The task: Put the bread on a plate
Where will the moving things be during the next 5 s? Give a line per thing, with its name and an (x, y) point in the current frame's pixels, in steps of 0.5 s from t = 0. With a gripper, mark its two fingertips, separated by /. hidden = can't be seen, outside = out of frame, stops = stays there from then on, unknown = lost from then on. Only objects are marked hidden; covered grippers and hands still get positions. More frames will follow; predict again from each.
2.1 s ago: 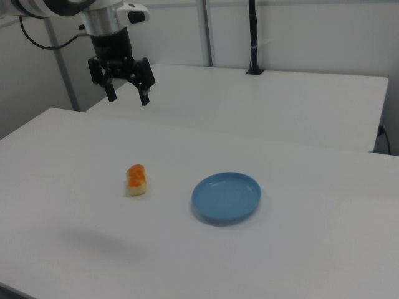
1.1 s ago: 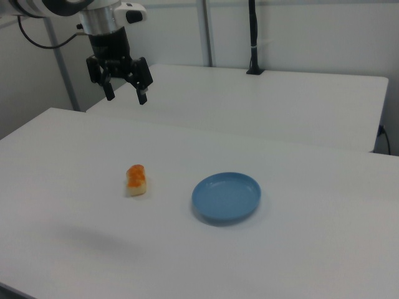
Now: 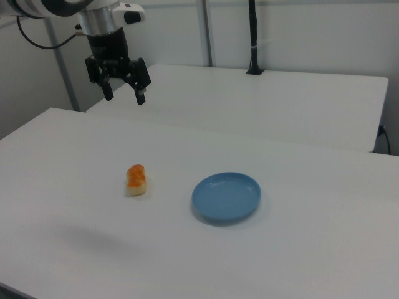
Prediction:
gripper: (142, 103)/(113, 100) (141, 105)/(113, 101) (142, 111)/(112, 109) (139, 119)/(104, 122) (146, 129)/(114, 135) (144, 146)/(115, 152) (142, 159)/(115, 162) (142, 169)/(116, 172) (146, 172)/(120, 176) (151, 179)/(127, 183) (147, 184)/(133, 186)

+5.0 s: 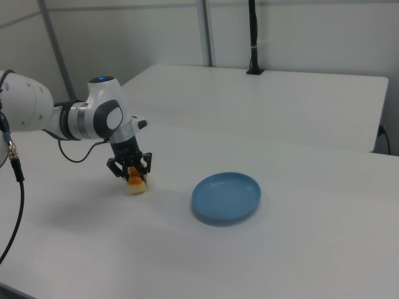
orange-topped bread: (137, 178) (143, 155) (149, 133) (158, 116) (183, 133) (208, 150) (217, 165) (219, 179) (221, 193) (222, 197) (222, 197)
gripper: (146, 184)/(133, 186) (148, 168)/(135, 169) (157, 146)/(143, 145) (163, 118)/(151, 116) (188, 141)/(178, 137) (214, 157)/(204, 152) (230, 181)/(221, 177) (230, 188)/(218, 182) (234, 190)/(216, 181) (220, 146)/(200, 138) (160, 112)/(140, 105)

